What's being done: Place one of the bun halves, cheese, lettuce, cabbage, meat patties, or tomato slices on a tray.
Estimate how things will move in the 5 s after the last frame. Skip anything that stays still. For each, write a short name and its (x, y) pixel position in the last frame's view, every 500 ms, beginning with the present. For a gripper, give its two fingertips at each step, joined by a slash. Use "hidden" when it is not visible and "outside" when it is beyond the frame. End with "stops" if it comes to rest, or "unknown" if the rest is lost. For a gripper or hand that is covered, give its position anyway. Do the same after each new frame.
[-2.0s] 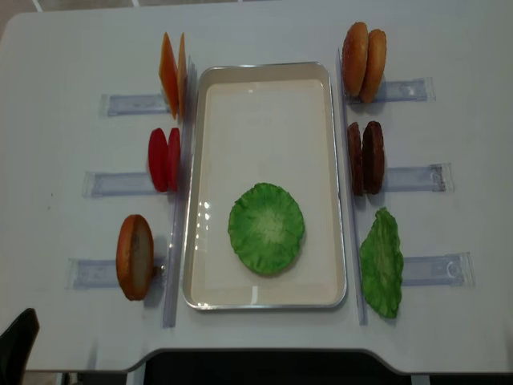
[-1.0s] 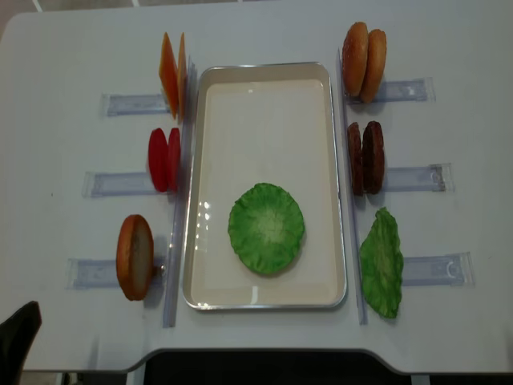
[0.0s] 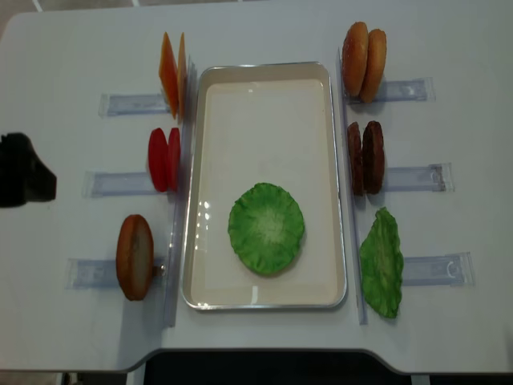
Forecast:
black robot gripper: (3, 204)/(54, 198) (20, 129)/(73, 120) (34, 113)/(84, 107) (79, 126)/(129, 123) (124, 139)/(173, 139) (141, 144)/(189, 144) (154, 149)/(199, 148) (160, 152)/(200, 152) (165, 155)/(198, 156) (168, 158)/(194, 160) (164, 164)/(180, 164)

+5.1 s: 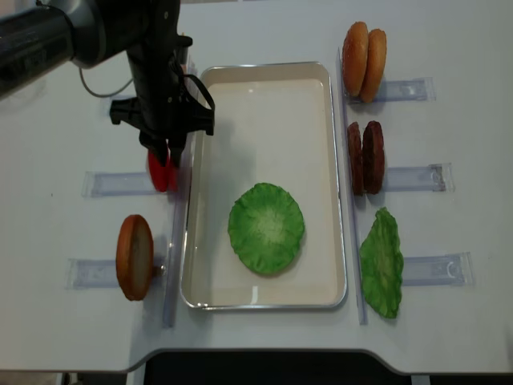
red tomato slice: (173, 160) (172, 158) (173, 153) (184, 136) (200, 124) (221, 173) (256, 192) (268, 200) (271, 212) (273, 211) (275, 214)
black robot gripper: (163, 165)/(176, 165) (163, 161)/(173, 162) (165, 155)/(173, 157) (177, 141)/(184, 142) (190, 131)/(197, 129) (210, 183)/(218, 179) (244, 205)/(251, 199) (255, 214)/(262, 208) (259, 224)/(266, 219) stops

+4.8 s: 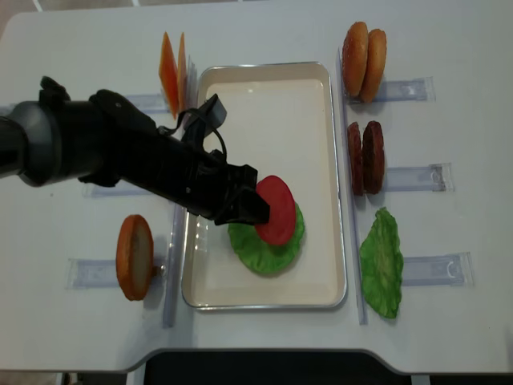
red tomato slice: (274, 210) (275, 219) (275, 219) (268, 225) (266, 229) stops
black robot gripper: (261, 224)/(269, 217) (261, 231)/(269, 225) (261, 231)/(269, 225) (246, 243)/(274, 231) (234, 249)/(265, 237) (206, 244)/(240, 239) (151, 228)/(193, 231) (98, 214)/(143, 214) (48, 200)/(94, 197) (6, 188)/(52, 183) (0, 199)/(42, 196)

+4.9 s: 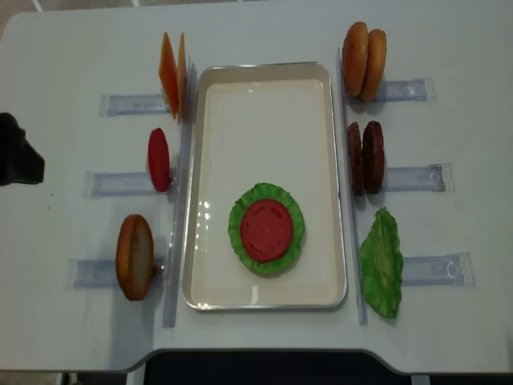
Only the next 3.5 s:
black robot gripper: (0, 184)/(42, 181) (0, 243)/(45, 244) (0, 302)/(47, 306) (3, 309)/(53, 321) (7, 301)/(59, 322) stops

